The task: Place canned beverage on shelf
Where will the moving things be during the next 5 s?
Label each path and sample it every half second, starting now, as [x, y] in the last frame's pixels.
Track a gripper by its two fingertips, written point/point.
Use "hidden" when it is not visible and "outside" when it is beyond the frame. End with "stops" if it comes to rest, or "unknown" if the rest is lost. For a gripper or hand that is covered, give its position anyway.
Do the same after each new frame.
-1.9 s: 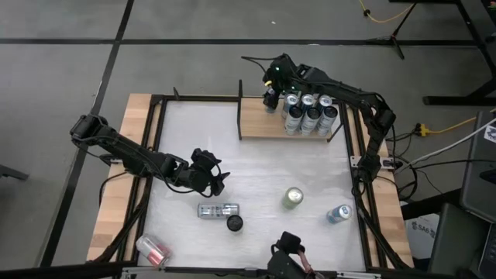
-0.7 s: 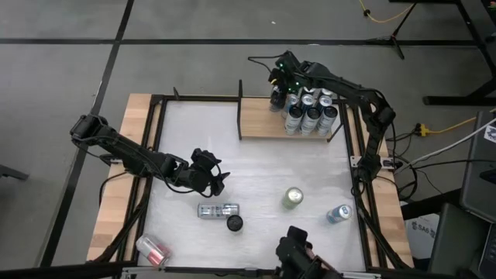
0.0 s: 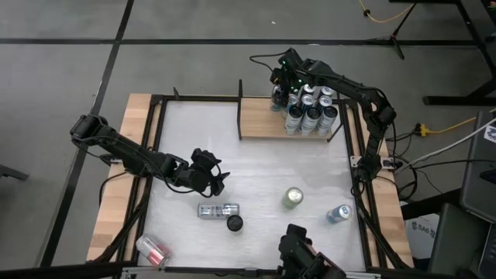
robot's left gripper: [222, 161]/[230, 173] [222, 161]/[230, 173] [222, 161]/[230, 173] [223, 164]/[230, 176] [224, 177]/[226, 191] [218, 194]/[219, 208] [207, 203]/[208, 218] stops
robot's right gripper: [274, 96]/[277, 86] [274, 97]/[277, 86] [273, 99]/[278, 84] [272, 92]/[277, 76] [275, 136]/[275, 117] [283, 179]/[282, 154] [289, 184]/[291, 161] [304, 199]/[306, 176] [332, 209]/[342, 190] [339, 212]/[354, 199] [336, 216]/[350, 203]

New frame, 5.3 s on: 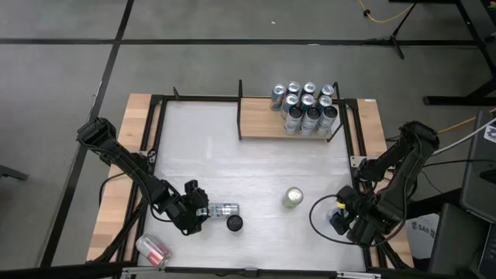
light blue can: [339, 214] [339, 214] [339, 214] [336, 214] [332, 213] [327, 208] [314, 186] [294, 157] [281, 137] [278, 132] [276, 126]
robot's left gripper: [209, 201]/[211, 216] [209, 201]/[211, 216] [209, 201]/[211, 216] [209, 201]/[211, 216] [210, 200]/[211, 215] [210, 199]/[212, 213] [212, 198]/[214, 212] [213, 197]/[216, 211] [214, 195]/[217, 209] [219, 181]/[225, 193] [220, 178]/[227, 189]
robot's right gripper: [335, 217]/[349, 205] [334, 219]/[347, 207] [334, 220]/[348, 207] [337, 217]/[345, 209] [336, 217]/[345, 209] [325, 213]/[332, 203] [317, 189]/[321, 177] [303, 164]/[302, 150] [285, 133]/[284, 120] [278, 126]/[275, 115] [278, 128]/[274, 117]

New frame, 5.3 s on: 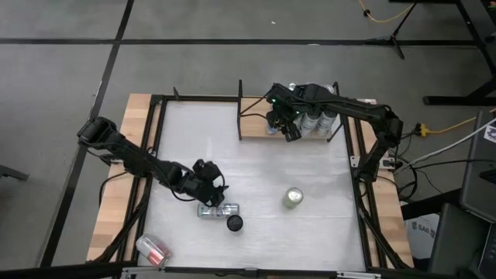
robot's right gripper: [279, 129]/[275, 118] [279, 129]/[275, 118] [280, 125]/[277, 115] [279, 127]/[275, 116] [279, 127]/[275, 115] [277, 126]/[273, 114] [277, 126]/[273, 114] [278, 124]/[274, 111] [278, 124]/[274, 111] [277, 125]/[272, 106] [278, 121]/[274, 102]

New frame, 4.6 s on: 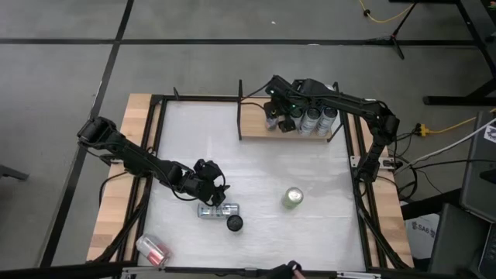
light blue can: [272, 118] [272, 118] [272, 118] [272, 118] [272, 118] [272, 118] [273, 117] [276, 111] stops
robot's left gripper: [223, 175]/[230, 186] [223, 175]/[230, 186] [223, 174]/[230, 185] [223, 174]/[230, 185] [223, 174]/[230, 185] [223, 173]/[230, 184] [223, 173]/[230, 184] [223, 173]/[230, 184] [223, 173]/[230, 184] [223, 173]/[230, 185] [224, 192]/[226, 206]
robot's right gripper: [277, 122]/[272, 103] [278, 122]/[273, 103] [276, 121]/[270, 101] [258, 136]/[252, 115] [255, 146]/[252, 127] [259, 139]/[257, 127] [265, 129]/[265, 118] [269, 121]/[269, 110] [267, 119]/[268, 108] [263, 125]/[262, 114] [257, 148]/[255, 136]

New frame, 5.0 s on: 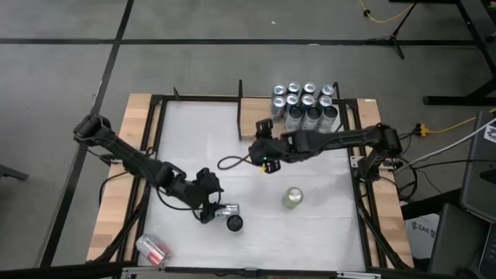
tall silver can: [218, 211] [218, 211] [218, 211] [218, 211] [218, 210] [218, 209] [218, 207] [220, 203] [222, 198] [224, 197] [222, 203]
robot's left gripper: [224, 192]/[226, 206] [214, 210]/[214, 225] [205, 207]/[206, 222] [205, 204]/[208, 219] [206, 200]/[208, 219] [205, 199]/[207, 219] [205, 194]/[208, 213] [207, 189]/[211, 208] [209, 183]/[215, 201] [212, 183]/[215, 202] [213, 190]/[213, 209]
robot's right gripper: [257, 148]/[255, 136] [256, 178]/[251, 162] [255, 188]/[248, 169] stops

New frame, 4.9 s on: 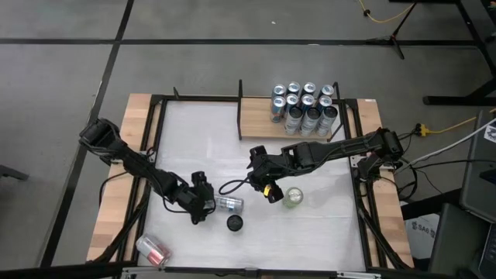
tall silver can: [222, 203] [222, 205] [220, 200] [206, 182] hidden hidden [236, 164] [245, 163] [253, 163] stops
robot's left gripper: [213, 189]/[214, 208] [211, 195]/[211, 209] [209, 193]/[209, 204] [190, 169]/[189, 182] [178, 163]/[179, 175] [198, 158]/[197, 170] [222, 154]/[221, 166] [235, 149]/[234, 160] [241, 147]/[239, 158] [243, 148]/[241, 158] [243, 152]/[241, 165]
robot's right gripper: [255, 188]/[248, 168] [255, 188]/[248, 168] [255, 188]/[248, 168] [255, 188]/[248, 168] [255, 188]/[249, 168] [253, 182]/[248, 163] [242, 171]/[240, 153] [239, 167]/[241, 149] [240, 171]/[242, 153] [241, 170]/[242, 157] [241, 170]/[242, 158]

